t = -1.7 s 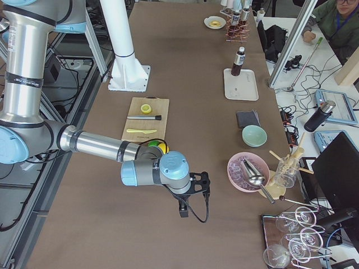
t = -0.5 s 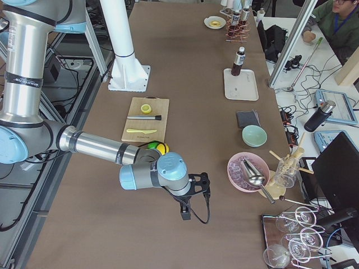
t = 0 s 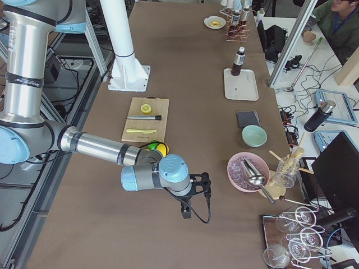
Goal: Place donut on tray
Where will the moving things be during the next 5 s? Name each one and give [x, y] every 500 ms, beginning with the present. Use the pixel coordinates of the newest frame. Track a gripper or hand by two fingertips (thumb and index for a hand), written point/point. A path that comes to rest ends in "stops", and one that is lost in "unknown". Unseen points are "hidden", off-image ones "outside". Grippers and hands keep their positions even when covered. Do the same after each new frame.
white plate: [215, 22] [215, 22] [215, 22] [215, 22] [215, 22] [215, 22] [215, 22] [215, 22] [214, 22] [212, 18] [209, 15]
yellow glazed donut: [215, 24] [215, 24] [215, 24] [215, 24] [215, 24] [215, 24] [215, 24] [215, 24] [214, 23] [212, 19] [210, 16]
robot's left gripper: outside/[204, 2] outside/[204, 4] [211, 6]/[209, 10] [212, 9]/[210, 13] [214, 10]/[213, 14] [217, 10]/[216, 14] [217, 15]/[216, 19] [216, 16]/[216, 18] [216, 15]/[216, 15] [212, 11]/[211, 11] [209, 8]/[209, 8]
robot's right gripper: [187, 191]/[189, 213] [185, 186]/[187, 207] [187, 187]/[190, 207] [190, 185]/[193, 205] [190, 183]/[194, 204] [190, 183]/[194, 203] [191, 183]/[195, 203] [191, 183]/[195, 203] [191, 182]/[195, 202] [191, 182]/[195, 202] [193, 178]/[197, 198]

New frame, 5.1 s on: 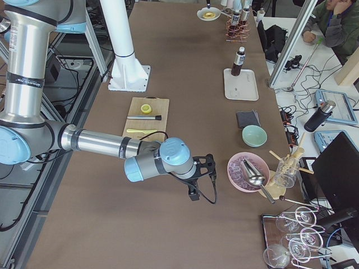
white plate: [209, 14] [207, 25] [205, 37] [203, 48] [198, 58] [195, 63] stops
yellow glazed donut: [209, 15] [207, 27] [205, 38] [203, 50] [198, 60] [195, 65] [193, 66] [192, 66] [193, 65] stops
hand on the right: [335, 3]/[340, 1] [335, 4]/[339, 1] [334, 5]/[338, 1] [332, 6]/[336, 2] [318, 16]/[321, 12] [310, 21]/[312, 18] stops
robot's left gripper: [210, 8]/[210, 8] [210, 13]/[210, 13] [204, 23]/[204, 23] [200, 40]/[200, 40] [194, 51]/[194, 52] [190, 55]/[190, 55] [189, 55]/[189, 55] [189, 55]/[189, 55] [189, 55]/[189, 55] [189, 53]/[189, 53] [196, 38]/[196, 41]
robot's right gripper: [194, 175]/[197, 195] [201, 148]/[201, 166] [205, 114]/[203, 130] [195, 78]/[191, 92] [187, 64]/[182, 76] [182, 64]/[177, 75] [182, 66]/[177, 73] [182, 69]/[178, 73] [181, 70]/[179, 72] stops

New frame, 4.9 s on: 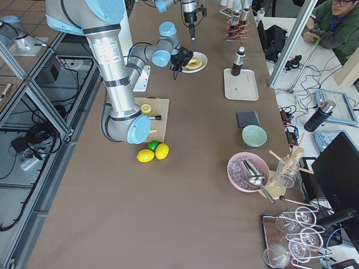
white plate: [192, 62] [214, 70] [230, 77] [237, 83] [242, 87] stops
yellow glazed donut: [193, 63] [214, 71] [229, 78] [236, 83] [242, 86] stops
robot's left gripper: [195, 40]/[195, 43] [203, 23]/[202, 27] [205, 19]/[204, 23] [205, 18]/[204, 22] [205, 18]/[203, 22] [207, 12]/[205, 17] outside/[210, 2] outside outside outside outside
robot's right gripper: [181, 71]/[181, 72] [196, 77]/[195, 78] [224, 81]/[223, 82] [233, 85]/[232, 85] [235, 83]/[229, 87] [239, 88]/[230, 97] [230, 119]/[225, 132] [208, 167]/[206, 185] [197, 184]/[195, 204] stops

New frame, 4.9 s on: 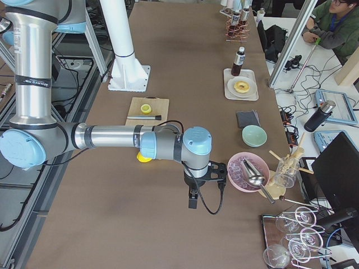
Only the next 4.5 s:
hand on the right: [311, 22]/[312, 19] [311, 22]/[312, 19] [311, 22]/[312, 19] [311, 22]/[312, 19] [311, 22]/[312, 19] [311, 22]/[313, 19] [315, 20]/[318, 20] [318, 20]/[323, 22] [321, 26]/[322, 30] [321, 35]/[311, 45]
robot's right gripper: [195, 185]/[193, 206] [194, 186]/[192, 206] [193, 186]/[191, 207] [193, 187]/[190, 208] [192, 188]/[190, 209] [191, 189]/[188, 209] stops

